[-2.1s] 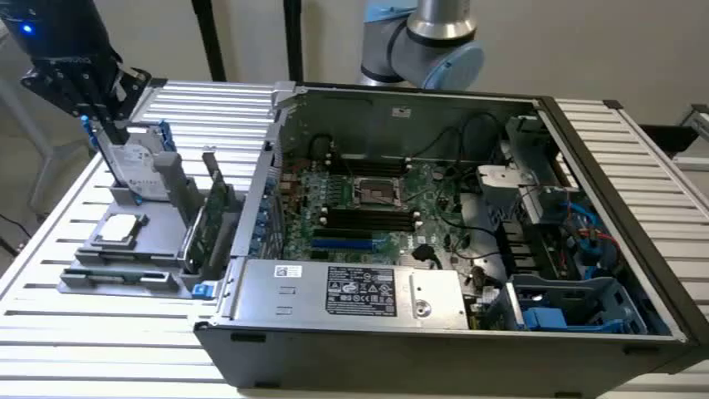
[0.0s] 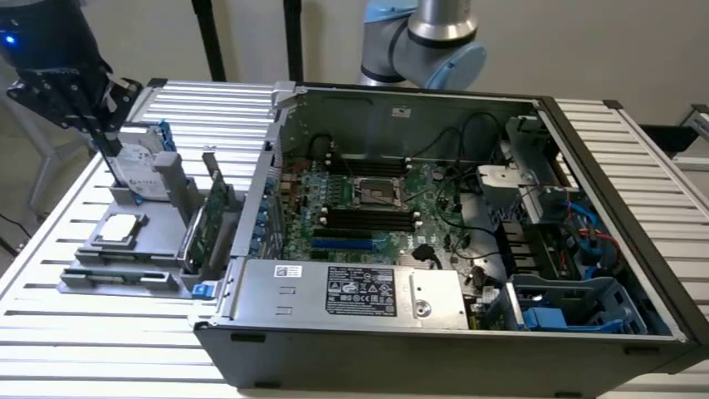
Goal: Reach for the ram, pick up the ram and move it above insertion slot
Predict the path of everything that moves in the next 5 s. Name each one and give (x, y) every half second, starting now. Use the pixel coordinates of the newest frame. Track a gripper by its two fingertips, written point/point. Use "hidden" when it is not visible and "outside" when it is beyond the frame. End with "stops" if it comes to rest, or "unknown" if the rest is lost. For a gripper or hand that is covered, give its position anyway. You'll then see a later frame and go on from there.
gripper: (119, 149)/(118, 149) (108, 160)/(108, 160) (94, 169)/(94, 169) (79, 177)/(78, 177) (69, 186)/(68, 186) stops

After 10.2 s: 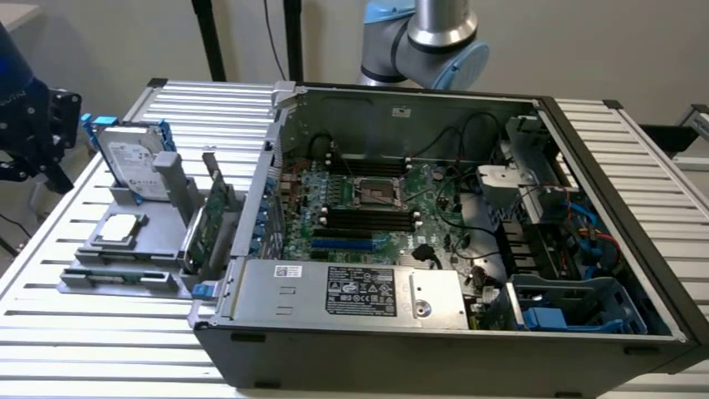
gripper: (65, 190)/(65, 190) (65, 191)/(65, 191) (65, 192)/(65, 192) (66, 193)/(65, 193) (67, 194)/(66, 195) (69, 195)/(68, 196) (74, 191)/(69, 201) (81, 190)/(69, 212) (86, 193)/(72, 219) (89, 199)/(75, 225) (92, 204)/(79, 230)

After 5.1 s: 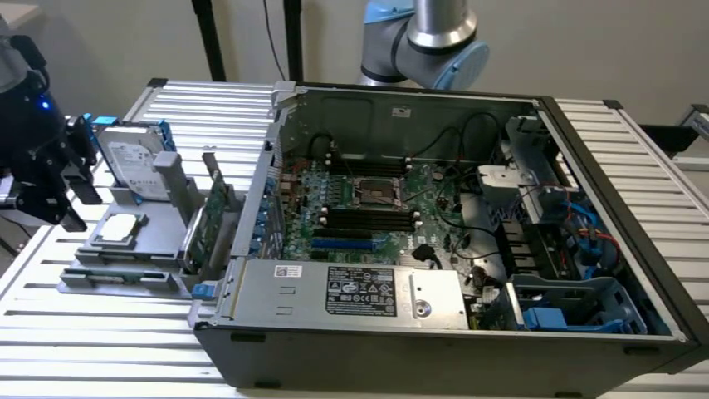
gripper: (93, 205)/(80, 231) (96, 210)/(83, 236) (99, 215)/(87, 241) (102, 220)/(90, 246) (105, 226)/(93, 251) (108, 231)/(96, 257) (110, 237)/(99, 263) (112, 244)/(101, 270) (114, 250)/(103, 276) (119, 256)/(108, 282) (121, 261)/(111, 287)

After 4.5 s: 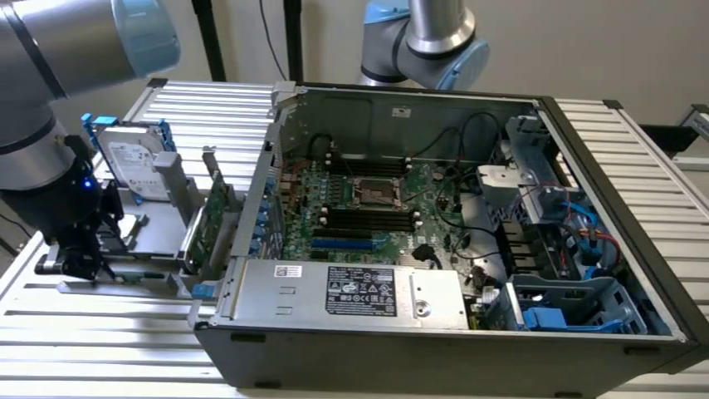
gripper: (119, 256)/(108, 282) (121, 261)/(111, 287) (123, 264)/(113, 290) (125, 265)/(115, 291) (126, 267)/(117, 291) (124, 274)/(120, 286) stops

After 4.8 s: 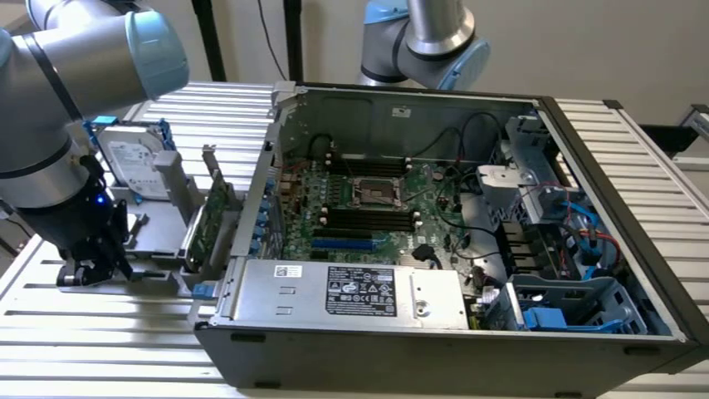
green RAM stick: (117, 277) (116, 275) (112, 271) (107, 264) (100, 254) (99, 244) (102, 233) (106, 220) (109, 207) (114, 196) (128, 189)
gripper: (123, 279)/(122, 281) (123, 279)/(122, 281) (120, 276)/(120, 278) (116, 269)/(115, 271) (110, 260)/(109, 262) (107, 249)/(106, 251) (113, 237)/(112, 239) (122, 225)/(121, 227) (125, 211)/(124, 213) (132, 199)/(131, 201) (145, 190)/(144, 192)

